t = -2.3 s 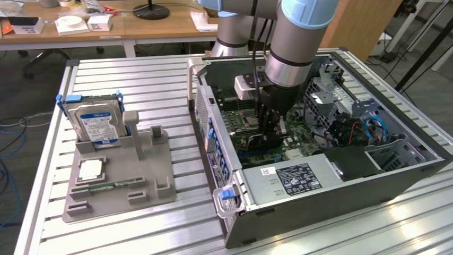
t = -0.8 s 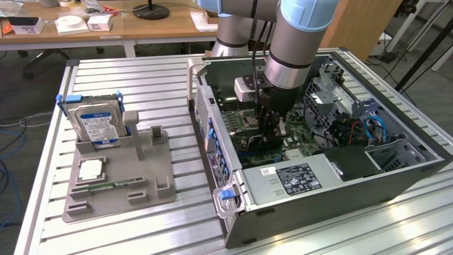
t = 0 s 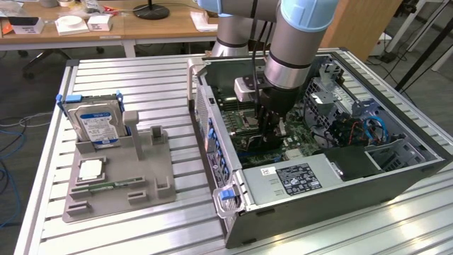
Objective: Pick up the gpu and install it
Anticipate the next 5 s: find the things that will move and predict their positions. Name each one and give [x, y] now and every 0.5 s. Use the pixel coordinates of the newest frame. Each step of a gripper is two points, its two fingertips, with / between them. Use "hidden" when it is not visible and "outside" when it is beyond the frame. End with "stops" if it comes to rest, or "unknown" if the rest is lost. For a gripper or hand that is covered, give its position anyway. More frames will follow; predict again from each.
gripper: [260, 140]/[262, 145] [259, 139]/[263, 146] [260, 134]/[264, 144] [261, 130]/[266, 140] [262, 132]/[265, 137] [263, 135]/[263, 135] [263, 135]/[263, 135] [263, 135]/[263, 135] [263, 135]/[263, 135] [262, 136]/[262, 136] [261, 138]/[261, 138]

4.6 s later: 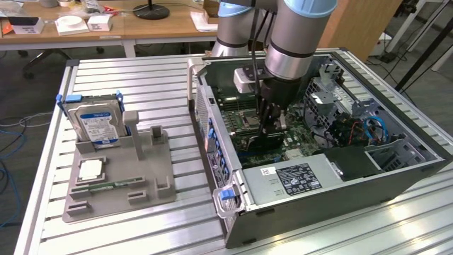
gripper: [262, 137]/[262, 137] [261, 138]/[261, 138] [261, 135]/[262, 135] [257, 134]/[257, 134] [249, 135]/[250, 135] [242, 136]/[242, 136] [237, 136]/[237, 136] [233, 135]/[234, 135] [232, 133]/[232, 134] [230, 132]/[230, 133] [228, 132]/[228, 132]

